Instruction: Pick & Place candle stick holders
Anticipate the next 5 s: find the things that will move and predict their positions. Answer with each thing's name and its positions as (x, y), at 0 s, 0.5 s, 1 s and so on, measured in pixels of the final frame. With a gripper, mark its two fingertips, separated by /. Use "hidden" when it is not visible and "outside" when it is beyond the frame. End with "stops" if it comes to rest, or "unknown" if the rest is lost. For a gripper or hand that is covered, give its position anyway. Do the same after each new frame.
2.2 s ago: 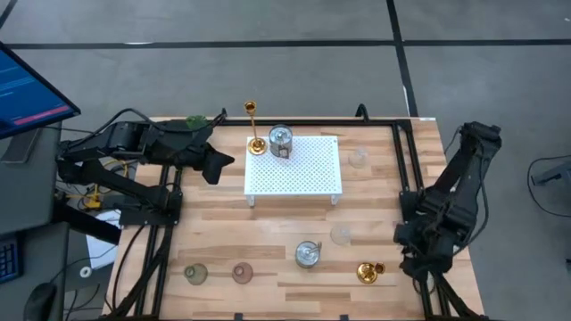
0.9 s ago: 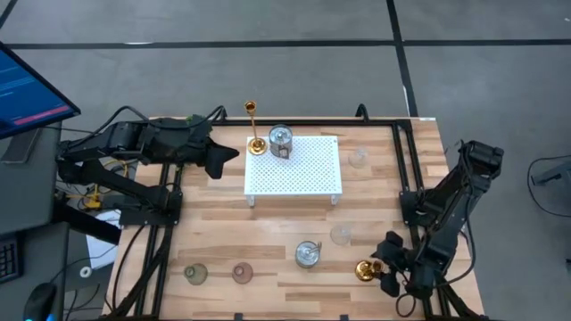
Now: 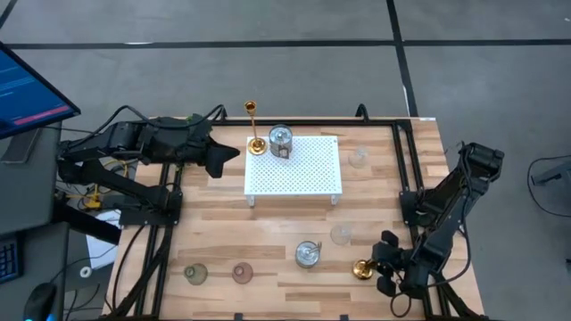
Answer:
short gold candlestick holder: (366, 268) (367, 239) (350, 193) (317, 173) (281, 169) (262, 179) stops
left gripper: (240, 151)/(239, 153) (240, 151)/(239, 153) (239, 151)/(239, 153) (232, 142)/(232, 145) (223, 131)/(222, 134) stops
right gripper: (368, 264)/(368, 268) (369, 235)/(370, 239) (352, 189)/(353, 193) (318, 170)/(319, 174) (281, 166)/(282, 170) (263, 175)/(264, 180) (258, 172)/(259, 177) stops

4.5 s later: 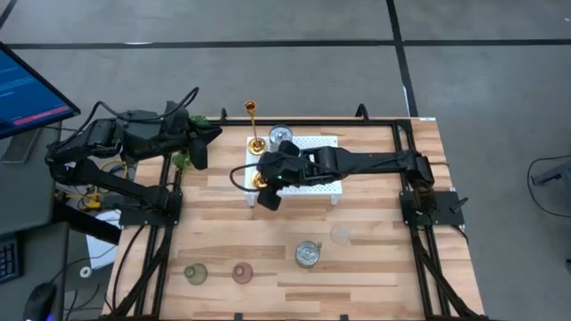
right gripper: (260, 173)/(261, 177) (260, 172)/(261, 176) (260, 170)/(261, 174) (260, 169)/(261, 173) (262, 170)/(263, 174) (263, 170)/(264, 174) (262, 168)/(262, 174) (260, 168)/(261, 177) (259, 168)/(259, 179) (272, 173)/(271, 187) (285, 178)/(283, 194)

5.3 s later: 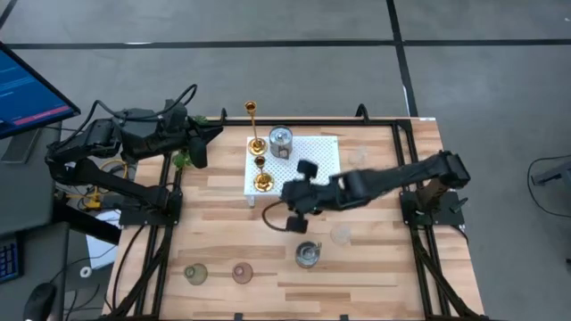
right gripper: (288, 188)/(286, 205) (264, 177)/(263, 190) (262, 173)/(261, 181) (261, 168)/(260, 174) (261, 167)/(260, 176) (260, 166)/(259, 178) (271, 170)/(270, 184) (301, 180)/(298, 196) (312, 229)/(321, 243) (309, 241)/(317, 249) (312, 242)/(317, 247)

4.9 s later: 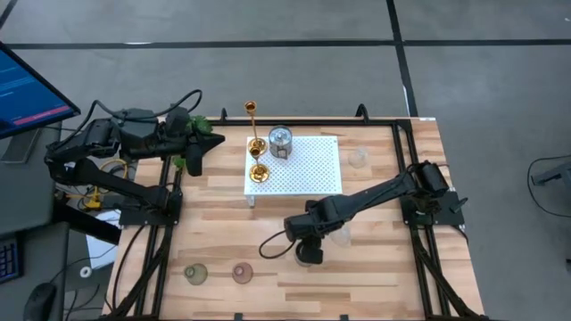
smoky glass candle holder with handle: (307, 253) (307, 251) (303, 237) (304, 210) (302, 169) (309, 144) (309, 143) (305, 146) (295, 163) (286, 173) (284, 174)
right gripper: (311, 243)/(317, 247) (312, 242)/(317, 245) (310, 227)/(315, 231) (314, 201)/(318, 204) (310, 161)/(313, 166) (313, 149)/(315, 153) (316, 136)/(319, 141) (315, 132)/(318, 136) (306, 149)/(309, 152) (299, 161)/(303, 167) (328, 153)/(334, 162)

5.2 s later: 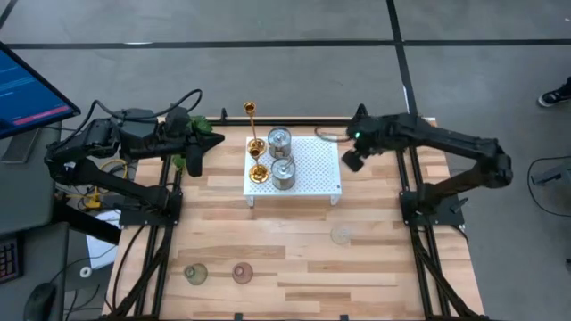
clear glass candlestick holder: (359, 158) (359, 158) (359, 158) (359, 157) (359, 156) (360, 146) (347, 142) (322, 144) (310, 146) (305, 146) (302, 146)
right gripper: (348, 147)/(356, 158) (350, 146)/(359, 157) (352, 146)/(361, 157) (353, 147)/(362, 157) (356, 148)/(362, 156) (358, 138)/(364, 146) (345, 134)/(350, 141) (320, 136)/(326, 143) (307, 137)/(313, 144) (301, 137)/(309, 145) (309, 133)/(320, 144)

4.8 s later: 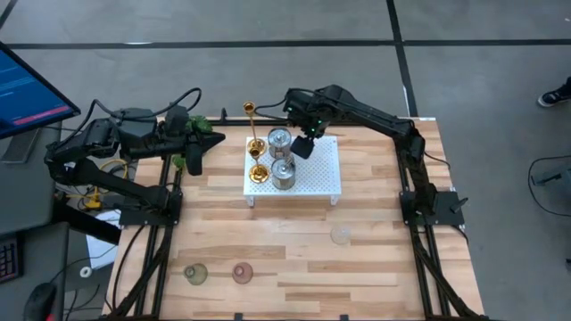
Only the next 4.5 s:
clear glass candlestick holder: (341, 235) (341, 235) (341, 235) (341, 235) (341, 235) (341, 235) (340, 234) (342, 226) (337, 202) (327, 170)
right gripper: (298, 136)/(309, 146) (325, 130)/(336, 142) (338, 188)/(351, 198) (342, 225)/(355, 234) (335, 230)/(348, 237) (337, 231)/(347, 237) (337, 231)/(345, 236) (339, 222)/(347, 227) (334, 197)/(342, 202) (324, 165)/(331, 170)

